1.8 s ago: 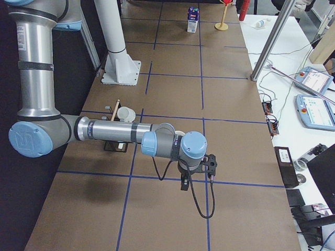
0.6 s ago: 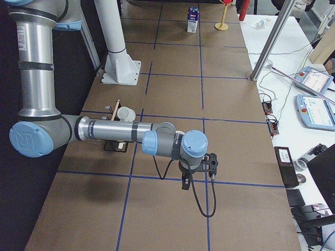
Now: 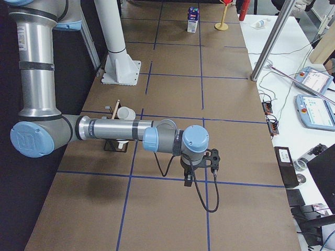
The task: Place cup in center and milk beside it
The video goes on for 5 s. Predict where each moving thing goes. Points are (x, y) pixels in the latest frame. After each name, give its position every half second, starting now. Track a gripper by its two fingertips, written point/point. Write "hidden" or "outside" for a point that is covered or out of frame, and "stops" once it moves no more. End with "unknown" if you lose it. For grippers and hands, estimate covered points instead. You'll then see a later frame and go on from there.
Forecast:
white cup: hidden hidden (177, 141) (177, 141) (177, 141) (177, 141) (177, 141) (181, 130) (187, 112) (193, 83) (193, 75)
robot's right gripper: (188, 162)/(187, 181) (192, 157)/(193, 175) (192, 146)/(191, 163) (188, 134)/(187, 149) (184, 136)/(183, 151) (181, 137)/(180, 151) (180, 140)/(179, 150) (180, 143)/(180, 144) (187, 118)/(186, 119) (190, 86)/(190, 87) (193, 76)/(193, 77)

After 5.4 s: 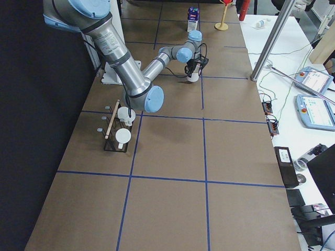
robot's left gripper: outside outside outside outside outside outside (196, 5)/(195, 9) (195, 6)/(194, 10) (195, 7)/(194, 11) (194, 10)/(193, 14) (194, 11)/(193, 15)
robot's right gripper: (190, 76)/(190, 77) (188, 75)/(188, 76) (188, 75)/(187, 77) (191, 70)/(186, 77) (195, 66)/(189, 75) (197, 67)/(191, 76) (197, 66)/(191, 76) (198, 67)/(192, 76) (198, 68)/(192, 77) (198, 69)/(193, 79) (199, 72)/(194, 82)

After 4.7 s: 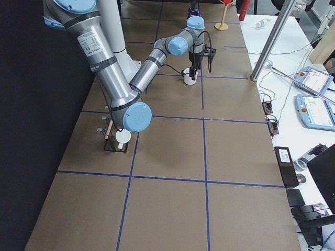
blue and white milk carton: (193, 20) (193, 18) (194, 17) (195, 17) (197, 26) (195, 38) (193, 51) (192, 57) (191, 60) stops
robot's left gripper: (194, 11)/(193, 15) (194, 12)/(194, 15) (195, 11)/(195, 13) (198, 7)/(198, 9) (198, 18)/(199, 20) (193, 35)/(194, 37) (195, 45)/(195, 48) (194, 50)/(195, 52) (193, 52)/(194, 54) (193, 48)/(194, 54) (194, 39)/(196, 45)
robot's right gripper: (198, 70)/(194, 80) (199, 73)/(194, 83) (200, 74)/(196, 85) (199, 86)/(197, 97) (194, 112)/(195, 126) (192, 126)/(193, 142) (192, 128)/(193, 144) stops

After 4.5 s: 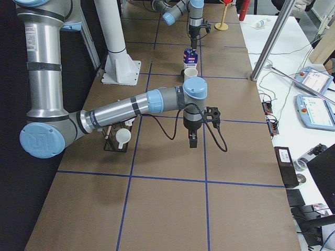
robot's left gripper: (193, 49)/(194, 54) (194, 40)/(196, 46) (197, 22)/(197, 28) (196, 3)/(195, 8) outside outside outside outside stops
robot's right gripper: (191, 130)/(192, 146) (191, 130)/(193, 146) (191, 133)/(193, 150) (189, 142)/(191, 160) (178, 156)/(179, 175) (173, 159)/(173, 178) (173, 157)/(173, 176) (173, 156)/(173, 175) (173, 157)/(173, 176) (173, 159)/(173, 178) (173, 160)/(174, 178)

